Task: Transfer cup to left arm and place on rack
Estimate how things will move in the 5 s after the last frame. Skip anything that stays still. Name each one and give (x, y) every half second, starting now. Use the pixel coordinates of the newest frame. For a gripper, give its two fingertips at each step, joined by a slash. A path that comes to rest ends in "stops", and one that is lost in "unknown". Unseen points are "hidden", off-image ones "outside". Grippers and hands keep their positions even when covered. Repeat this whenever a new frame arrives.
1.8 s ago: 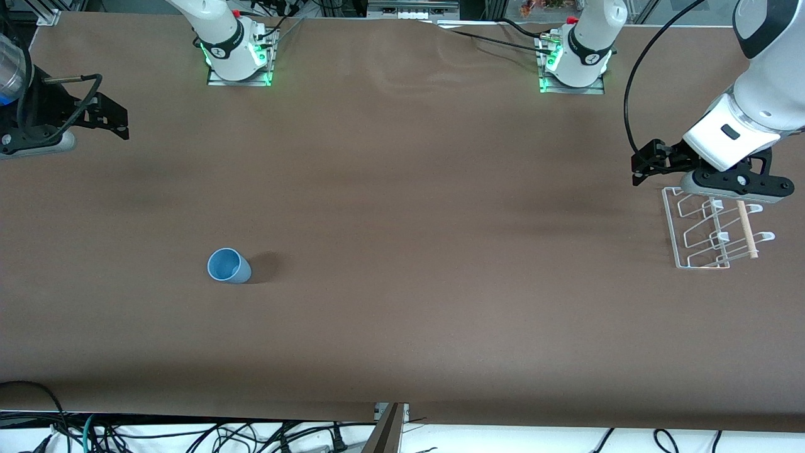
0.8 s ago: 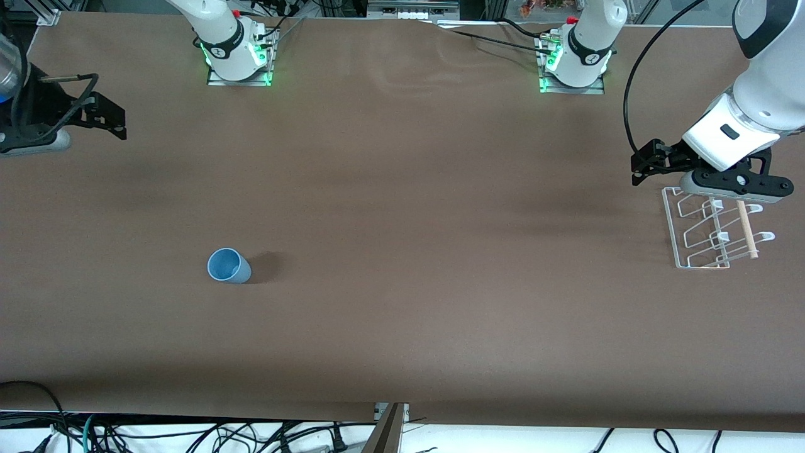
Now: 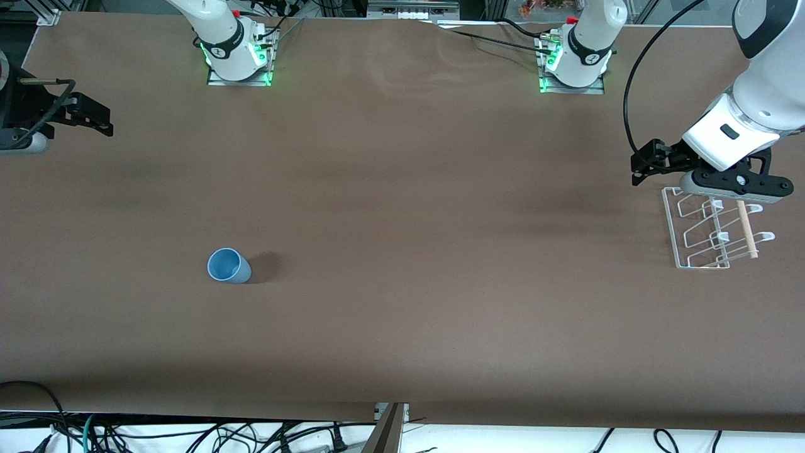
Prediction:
blue plastic cup: (229, 266) (229, 266) (229, 266) (229, 266) (229, 266) (229, 266) (229, 266) (229, 266) (229, 267) (252, 265) (291, 260)
robot's right gripper: (55, 133)/(109, 131) (59, 131)/(113, 129) (74, 140)/(125, 137) (109, 207)/(151, 204) (152, 239)/(189, 238) (165, 256)/(201, 257) (173, 260)/(208, 263) (189, 263)/(222, 267) (203, 266)/(215, 268) (218, 267)/(220, 267) (271, 255)/(272, 256)

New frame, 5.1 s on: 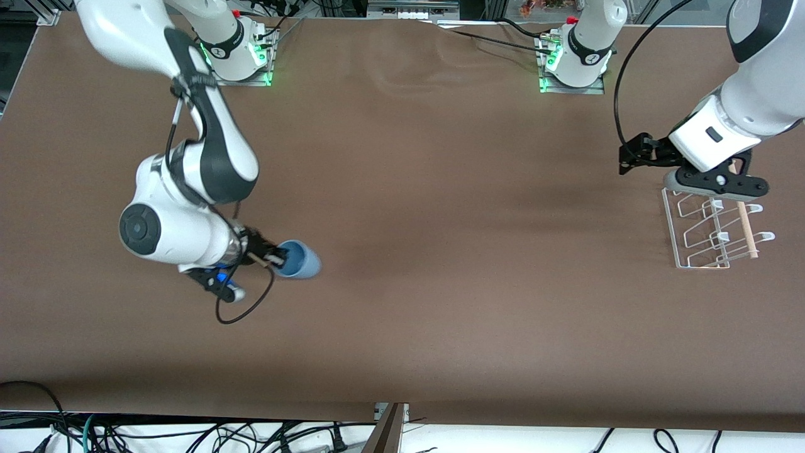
blue plastic cup: (297, 259) (387, 223) (464, 186) (479, 179) (478, 178) (478, 176) (487, 174) (525, 172) hidden hidden (747, 180)
robot's left gripper: (620, 169)/(667, 177) (581, 161)/(619, 180) (535, 148)/(556, 186) (509, 155)/(513, 199) (479, 157)/(481, 201) (478, 164)/(480, 200) (480, 160)/(481, 196) (517, 155)/(518, 190) (593, 150)/(604, 181) (679, 143)/(698, 173) (734, 169)/(756, 197)
robot's right gripper: (286, 251)/(287, 252) (374, 212)/(375, 214) (454, 173)/(455, 175) (467, 164)/(468, 166) (469, 163)/(470, 165) (470, 163)/(471, 164) (466, 155)/(476, 170) (423, 150)/(445, 185) (333, 136)/(352, 172) (230, 122)/(244, 155) (149, 144)/(173, 170)

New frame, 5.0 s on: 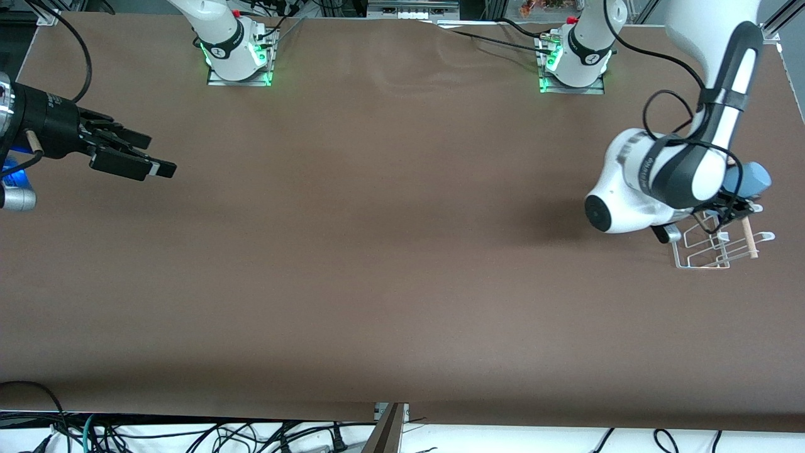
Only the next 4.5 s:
blue plastic cup: (747, 180) (750, 183) (749, 184) (750, 185) (739, 190) (697, 216) hidden hidden hidden (697, 216)
robot's left gripper: (734, 169)/(756, 197) (749, 175)/(768, 201) (745, 177)/(763, 201) (746, 178)/(763, 201) (738, 181)/(756, 205) (740, 183)/(763, 210) (705, 173)/(751, 187) (641, 187)/(684, 194) (683, 201)/(735, 208) (672, 195)/(723, 198)
robot's right gripper: (149, 144)/(173, 170) (98, 154)/(130, 172) (66, 136)/(111, 144) (57, 140)/(106, 143) (90, 145)/(140, 143) (86, 146)/(137, 144) stops

